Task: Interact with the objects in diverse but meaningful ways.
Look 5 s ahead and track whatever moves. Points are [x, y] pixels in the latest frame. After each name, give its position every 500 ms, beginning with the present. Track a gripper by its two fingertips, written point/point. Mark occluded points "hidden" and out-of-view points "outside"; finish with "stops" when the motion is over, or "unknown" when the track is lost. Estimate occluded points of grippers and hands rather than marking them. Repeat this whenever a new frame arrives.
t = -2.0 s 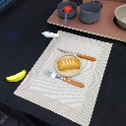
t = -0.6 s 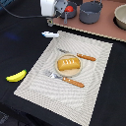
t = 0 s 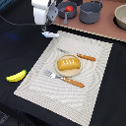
white and blue toy airplane: [50, 35] [50, 35] [50, 35] [50, 35] [50, 35] [50, 36] [50, 34] [49, 25] [46, 11] [49, 8] [52, 4]
gripper: [45, 27]/[50, 18] [46, 29]/[50, 20] [46, 32]/[51, 23] [46, 37]/[51, 28] [47, 38]/[52, 29] [48, 37]/[50, 32] [49, 35]/[51, 32] [46, 24]/[48, 21] [42, 8]/[45, 6] [42, 1]/outside [46, 1]/outside

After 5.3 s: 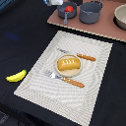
white and blue toy airplane: [53, 2] hidden hidden hidden [71, 0] [72, 0] hidden hidden [73, 1] [72, 4] [70, 5]
gripper: [51, 1]/outside outside outside outside outside [70, 1]/outside outside outside [71, 0]/outside [70, 4]/[72, 1] [69, 5]/[71, 2]

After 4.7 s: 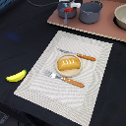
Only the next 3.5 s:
white and blue toy airplane: [72, 5] [70, 6] [69, 7] [68, 7] [67, 6] [66, 4] [65, 3] [65, 2]
gripper: [70, 4]/[72, 1] [68, 5]/[70, 2] [66, 6]/[69, 3] [66, 7]/[68, 4] [63, 7]/[65, 4] [62, 4]/[64, 2] [63, 2]/outside [64, 1]/outside

